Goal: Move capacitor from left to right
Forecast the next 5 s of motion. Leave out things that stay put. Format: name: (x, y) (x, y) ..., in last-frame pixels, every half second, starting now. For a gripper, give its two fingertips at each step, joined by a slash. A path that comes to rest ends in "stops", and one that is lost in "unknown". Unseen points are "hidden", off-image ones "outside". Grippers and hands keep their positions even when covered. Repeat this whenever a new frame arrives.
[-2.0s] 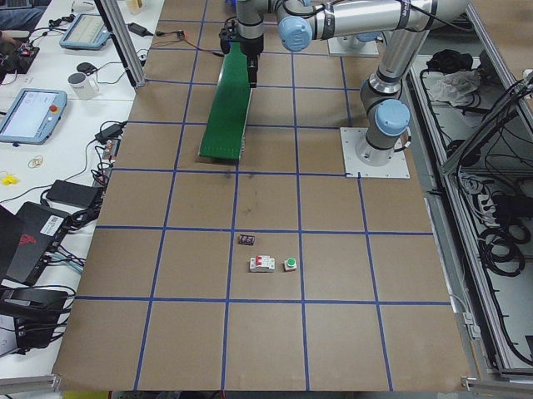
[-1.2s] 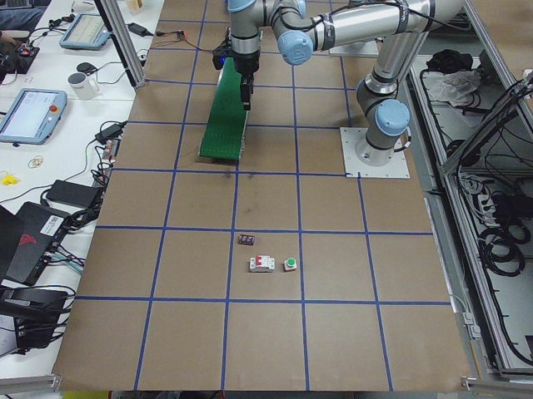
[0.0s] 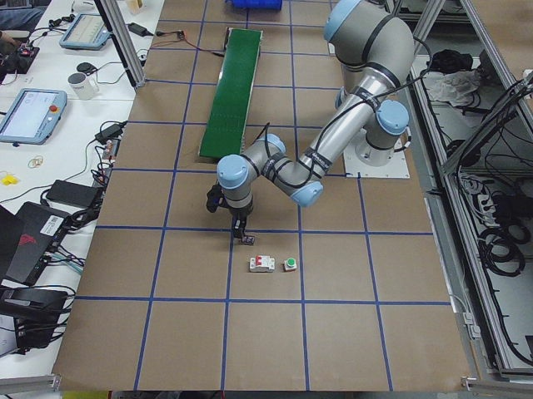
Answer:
small dark capacitor: (247, 239) (247, 239) (247, 239) (246, 239) (239, 219) (219, 160) (215, 144) (216, 138) (218, 141) (220, 137) (223, 128)
right gripper: (237, 239)/(241, 231) (240, 241)/(243, 234) (242, 244)/(245, 237) (245, 246)/(247, 239) (238, 224)/(240, 219) (218, 165)/(220, 159) (215, 149)/(217, 143) (216, 143)/(218, 138) (218, 147)/(220, 141) (223, 137)/(225, 130) (228, 118)/(231, 111)

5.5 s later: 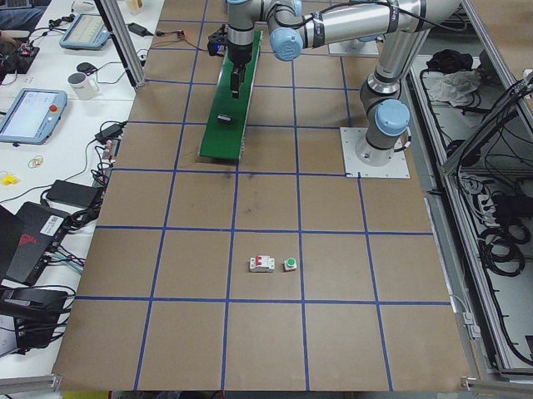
small dark capacitor: (225, 119) (226, 112) (228, 104) (230, 97) (231, 90) (233, 85) (234, 79) (235, 72) (237, 65) (238, 60) (238, 55)
right gripper: (235, 98)/(237, 91) (234, 99)/(237, 92) (234, 100)/(236, 92) (234, 100)/(236, 92) (235, 99)/(238, 92) (239, 97)/(241, 90) (242, 95)/(244, 88) (246, 94)/(248, 87) (251, 94)/(251, 88) (258, 90)/(258, 84) (264, 86)/(264, 80)
left gripper: outside outside outside (236, 36)/(236, 31) (238, 40)/(238, 35) (238, 39)/(238, 34) (238, 39)/(238, 34) (237, 39)/(237, 34) (237, 41)/(237, 36) (238, 46)/(238, 41) (239, 52)/(239, 47)

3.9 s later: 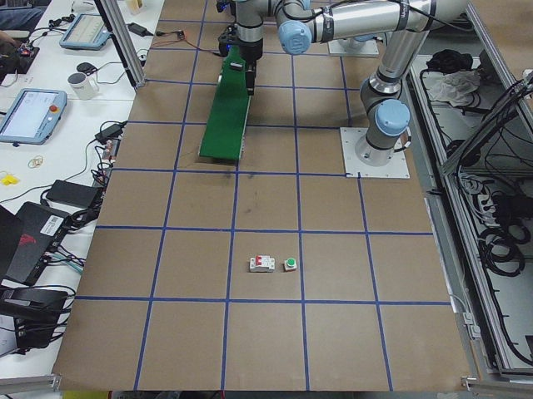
small dark capacitor: (236, 66) (237, 60) (238, 55) (239, 52) hidden hidden hidden hidden hidden hidden hidden
right gripper: (251, 95)/(251, 88) (257, 91)/(257, 84) (263, 87)/(263, 81) (268, 84)/(268, 79) (269, 86)/(269, 80) (271, 88)/(269, 82) (270, 90)/(268, 84) (269, 92)/(265, 86) (267, 92)/(263, 86) (265, 87)/(261, 81) (263, 83)/(259, 77)
left gripper: (237, 40)/(237, 35) (238, 45)/(238, 40) (239, 51)/(239, 46) (239, 55)/(240, 50) outside outside outside outside outside outside outside

